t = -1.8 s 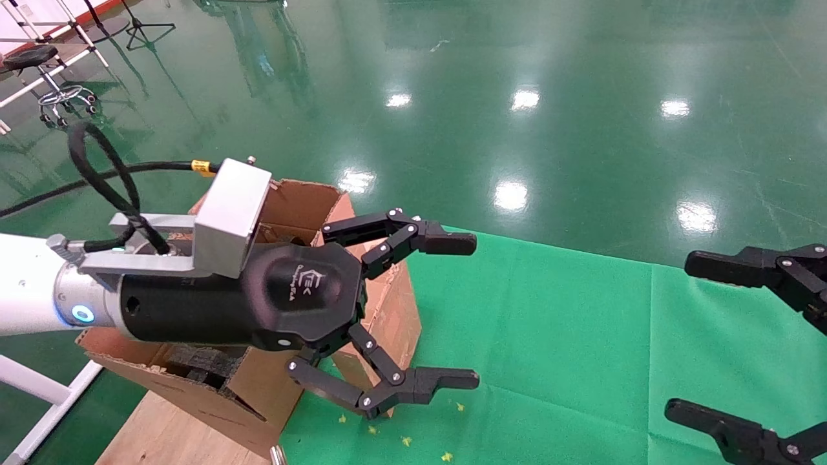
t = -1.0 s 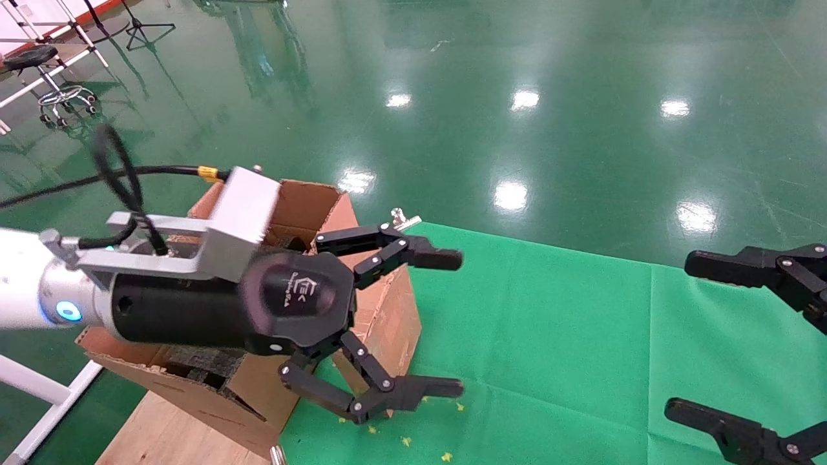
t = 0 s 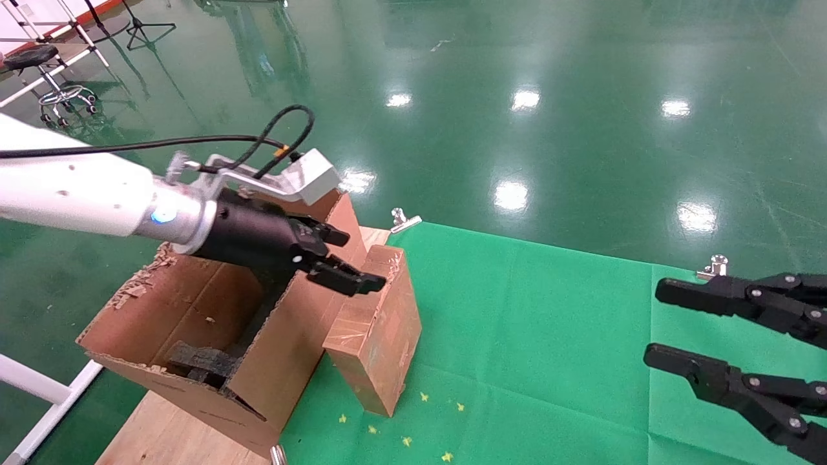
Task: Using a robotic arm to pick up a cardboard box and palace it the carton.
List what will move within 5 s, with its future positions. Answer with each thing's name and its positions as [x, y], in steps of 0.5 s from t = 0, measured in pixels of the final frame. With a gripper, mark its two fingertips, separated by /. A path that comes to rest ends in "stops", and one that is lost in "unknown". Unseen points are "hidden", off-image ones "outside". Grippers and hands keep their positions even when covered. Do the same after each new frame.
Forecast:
small brown cardboard box: [375, 331] [375, 331] [375, 331] [374, 330] [370, 325] [332, 301] [250, 259] [181, 234] [186, 272] [198, 297] [204, 303]
robot's left gripper: [388, 287]/[364, 247] [399, 295]/[369, 263] [402, 299]/[372, 267] [402, 300]/[374, 269] [400, 294]/[380, 273] [378, 193]/[368, 183] [264, 111]/[255, 103] [202, 191]/[193, 186] [201, 232]/[192, 229] [219, 273]/[210, 270] [218, 280]/[209, 277]
robot's right gripper: [783, 406]/[790, 328] [774, 374]/[777, 350] [774, 365]/[775, 358] [774, 374]/[777, 350] [783, 406]/[791, 327] [806, 443]/[815, 310] [816, 455]/[825, 306] stops

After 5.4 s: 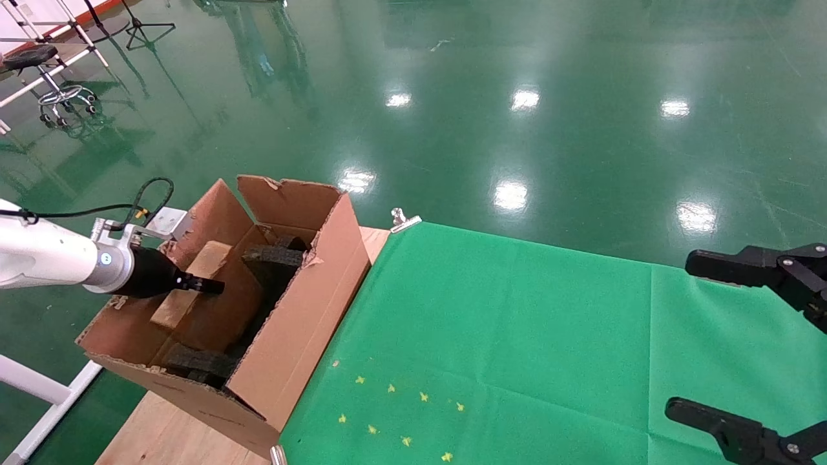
small brown cardboard box: [208, 300] [220, 300] [242, 327] stops
robot's left gripper: [220, 283]/[205, 278] [236, 263]/[210, 253] [278, 216]/[247, 200] [302, 209]/[272, 190] [353, 210]/[328, 181] [404, 233]/[384, 186] [451, 297]/[441, 218] [473, 384]/[476, 263] [472, 374]/[473, 258] [471, 368]/[471, 255] [471, 367]/[471, 255]

